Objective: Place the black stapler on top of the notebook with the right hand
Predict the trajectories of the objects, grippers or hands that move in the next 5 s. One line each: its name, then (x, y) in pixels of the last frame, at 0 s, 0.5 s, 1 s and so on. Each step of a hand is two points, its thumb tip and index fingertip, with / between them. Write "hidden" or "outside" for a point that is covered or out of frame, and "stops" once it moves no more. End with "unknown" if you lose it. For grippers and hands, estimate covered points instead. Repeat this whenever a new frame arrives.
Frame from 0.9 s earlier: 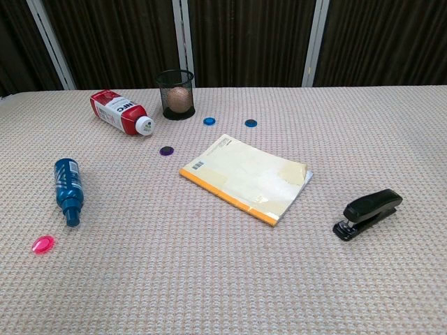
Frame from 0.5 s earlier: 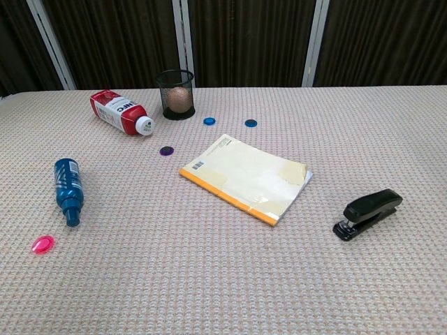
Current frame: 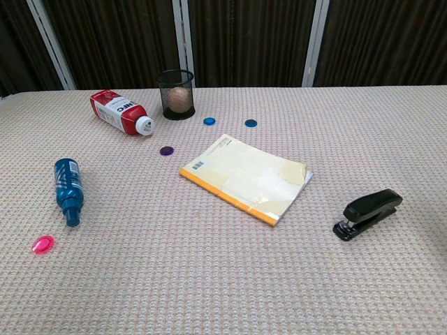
black stapler: (367, 214) (367, 214) (367, 214) (370, 217) (356, 201) (297, 197) (267, 180) (263, 174) (268, 175) stops
grey robot hand: outside (415, 236)/(375, 182) (396, 236)/(364, 193) (374, 228)/(369, 206) (358, 211)/(359, 192) (301, 207)/(301, 186) (270, 189)/(269, 169) (264, 182)/(263, 164) (267, 181)/(252, 145) (286, 170)/(256, 111) (344, 135)/(312, 61)

